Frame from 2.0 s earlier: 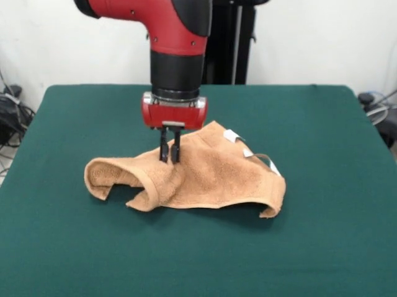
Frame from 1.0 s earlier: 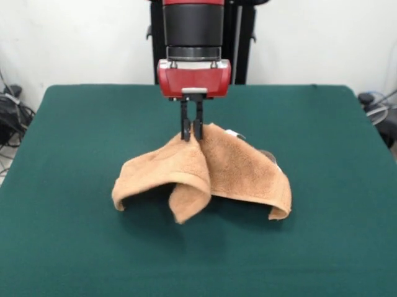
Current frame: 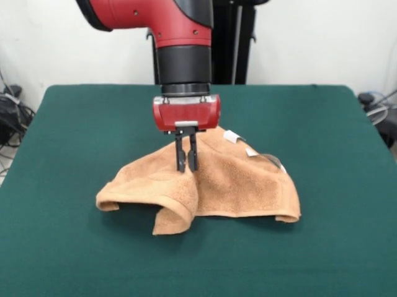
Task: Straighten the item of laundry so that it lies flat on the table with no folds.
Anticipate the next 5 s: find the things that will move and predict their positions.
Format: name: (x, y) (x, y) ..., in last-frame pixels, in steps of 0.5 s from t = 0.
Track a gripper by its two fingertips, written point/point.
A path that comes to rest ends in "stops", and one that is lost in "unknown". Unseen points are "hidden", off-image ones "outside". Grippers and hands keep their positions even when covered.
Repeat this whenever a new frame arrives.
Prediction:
orange towel: (200, 182) (201, 186) (203, 188) (204, 194) (204, 196) stops
gripper: (192, 169)/(192, 169) (193, 179)/(193, 179) (197, 180)/(197, 180) (199, 191)/(199, 191) (200, 198)/(200, 198) (198, 198)/(198, 198) (210, 196)/(184, 199) (210, 194)/(183, 197) (235, 199)/(207, 202) (249, 216)/(219, 218) (188, 233)/(157, 233)

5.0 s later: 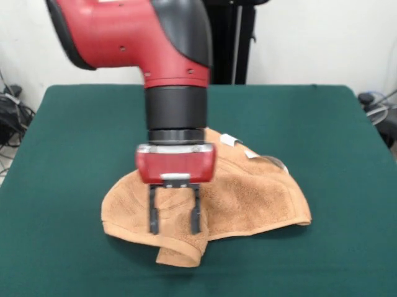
gripper: (190, 233)/(159, 233) (146, 245)/(115, 243) (160, 252)/(130, 251) (167, 253)/(137, 252) (167, 250)/(137, 250) (170, 234)/(138, 233) (184, 229)/(153, 229) (202, 229)/(170, 229) (207, 229)/(175, 230) (210, 236)/(180, 237) (205, 243)/(177, 244)

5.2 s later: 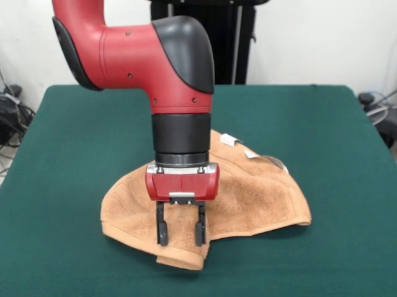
orange towel: (204, 199) (203, 199) (203, 198) (201, 195) (194, 189) (182, 183) (178, 184) (176, 188) (175, 191) stops
gripper: (201, 244)/(172, 244) (186, 244)/(185, 244) (182, 242)/(182, 242) (174, 226)/(174, 226) (142, 187)/(142, 187) (111, 169)/(110, 169) (111, 170)/(111, 170) (114, 172)/(114, 172) (127, 173)/(100, 171) (132, 174)/(105, 172) (164, 180)/(137, 178)

